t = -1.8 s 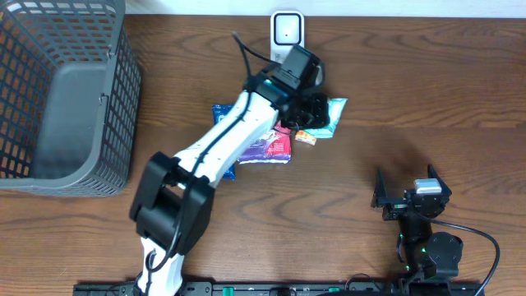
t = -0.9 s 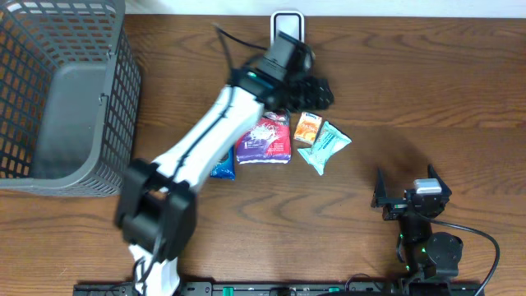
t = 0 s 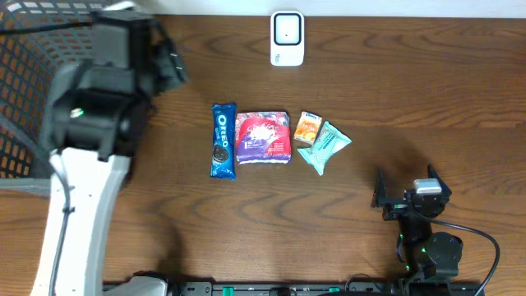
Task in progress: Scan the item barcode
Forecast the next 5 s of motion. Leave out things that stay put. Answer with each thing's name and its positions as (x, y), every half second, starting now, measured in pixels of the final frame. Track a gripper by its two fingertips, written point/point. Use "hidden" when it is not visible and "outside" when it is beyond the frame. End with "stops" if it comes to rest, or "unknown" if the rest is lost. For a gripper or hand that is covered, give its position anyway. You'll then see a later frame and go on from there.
left gripper: (182, 71)/(184, 80) (100, 86)/(102, 93) (130, 84)/(132, 93) (127, 91)/(129, 99) (165, 101)/(167, 108) (184, 105)/(184, 111) stops
right gripper: (379, 169)/(430, 164) (379, 169)/(430, 164) (379, 169)/(430, 164) (379, 169)/(430, 164) (379, 169)/(430, 164) (370, 171)/(418, 164) (368, 174)/(413, 158) (371, 169)/(414, 145) (362, 137)/(400, 124) (347, 136)/(347, 132) (306, 168)/(305, 141)

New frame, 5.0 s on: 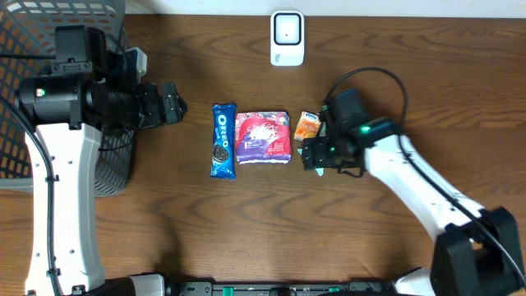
teal wipes packet: (325, 147) (325, 147) (325, 147) (322, 145) (333, 142) (337, 140) (340, 138) (344, 137) (348, 135) (339, 138) (338, 136)
right gripper: (306, 168)/(305, 141) (327, 149)/(333, 126) (321, 144)/(329, 127) (326, 141)/(332, 131) (347, 138)/(350, 122) (337, 143)/(343, 125) (328, 147)/(335, 127) (324, 149)/(332, 128) (327, 146)/(336, 125) (316, 142)/(317, 117) (338, 132)/(343, 114)

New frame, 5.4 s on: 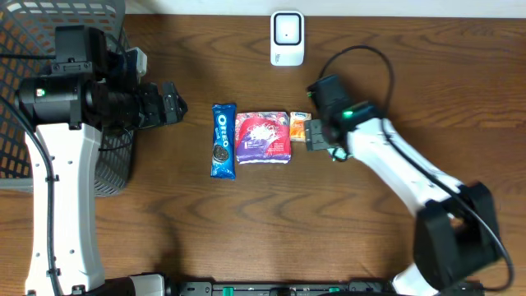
teal wipes packet: (338, 136) (335, 134) (335, 134) (334, 134) (335, 131) (337, 134) (340, 143) (341, 145) (345, 146) stops
right gripper: (308, 149)/(306, 123) (316, 144)/(324, 123) (317, 141)/(325, 122) (315, 148)/(322, 129) (325, 136)/(329, 125) (334, 133)/(336, 127) (356, 125)/(358, 120) (348, 138)/(350, 120) (341, 150)/(344, 127) (342, 145)/(346, 123) (342, 132)/(345, 108)

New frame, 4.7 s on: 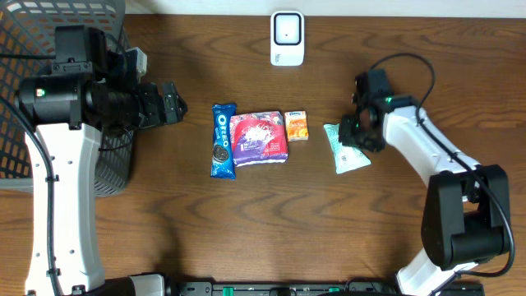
small orange packet: (296, 126) (296, 126) (296, 126) (296, 126) (299, 126) (314, 125) stops
right gripper: (340, 142)/(344, 120) (344, 126)/(346, 100) (319, 112)/(321, 86) (292, 126)/(294, 101) (293, 135)/(294, 111) (310, 130)/(311, 106) (308, 124)/(307, 99) (308, 126)/(303, 102) (300, 116)/(299, 91) (280, 128)/(279, 102) (279, 125)/(279, 100)

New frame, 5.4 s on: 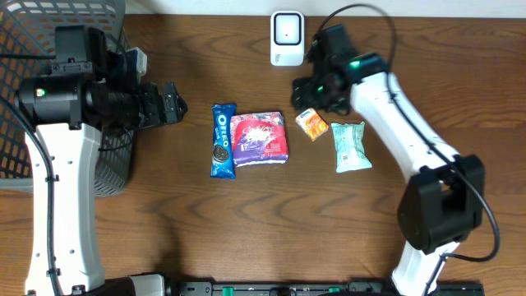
small orange packet: (311, 124) (311, 124) (311, 124) (312, 123) (306, 123) (292, 106) (282, 89) (273, 74) (293, 58) (298, 53) (298, 52)
right gripper: (293, 107)/(294, 82) (307, 110)/(309, 90) (313, 117)/(316, 100) (310, 124)/(314, 112) (308, 124)/(313, 116) (296, 108)/(299, 102) (286, 92)/(289, 87) (277, 76)/(279, 72) (297, 60)/(298, 55) (302, 57)/(302, 53) (302, 55)/(302, 51)

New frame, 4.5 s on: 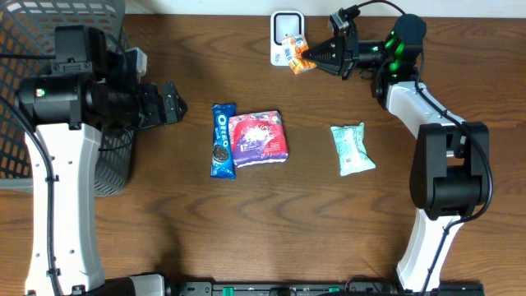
small orange packet: (298, 53) (298, 52) (303, 49) (308, 47) (311, 44) hidden hidden hidden hidden (519, 134) (520, 141)
right gripper: (302, 57)/(302, 53) (302, 55)/(302, 51) (306, 53)/(307, 49) (311, 52)/(312, 47) (310, 46)/(312, 40) (284, 23)/(288, 16) (291, 19)/(296, 14) (337, 18)/(342, 13) (483, 20)/(489, 14) (509, 82)/(513, 72) (502, 93)/(511, 79)

